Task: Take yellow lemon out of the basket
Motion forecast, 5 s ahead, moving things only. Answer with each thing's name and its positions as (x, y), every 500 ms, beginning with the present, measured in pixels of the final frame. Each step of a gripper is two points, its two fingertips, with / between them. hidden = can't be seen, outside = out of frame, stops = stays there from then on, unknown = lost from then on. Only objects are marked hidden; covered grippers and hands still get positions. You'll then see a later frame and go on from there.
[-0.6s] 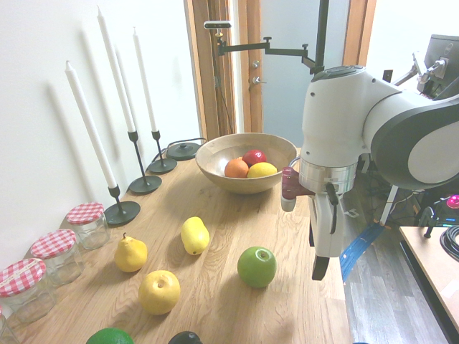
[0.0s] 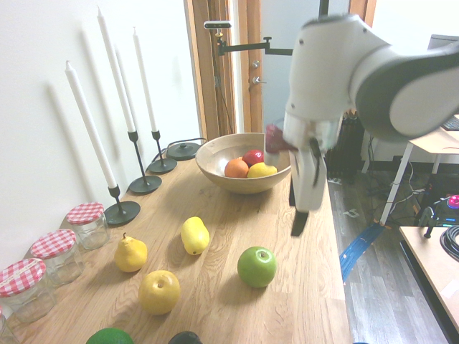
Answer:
yellow lemon: (263, 172) (263, 172) (263, 172) (263, 172) (263, 172) (263, 172) (263, 172) (259, 163) (249, 142) (227, 182) (219, 222)
gripper: (293, 206)/(295, 233) (275, 143)/(274, 161) (268, 141)/(262, 154) (255, 145)/(248, 156) (262, 158)/(255, 169) (267, 167)/(259, 178) (265, 172)/(258, 183) (266, 172)/(261, 179) (256, 142)/(250, 148) (227, 180)/(222, 195) (223, 222)/(218, 242)

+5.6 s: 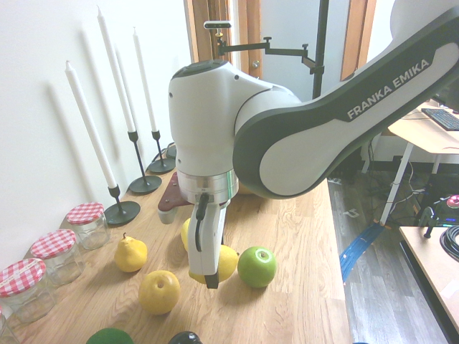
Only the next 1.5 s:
yellow lemon: (213, 264) (204, 283) (204, 287) (204, 291)
gripper: (216, 252)/(211, 276) (206, 271)/(201, 297) (205, 278)/(199, 306) (205, 278)/(200, 305)

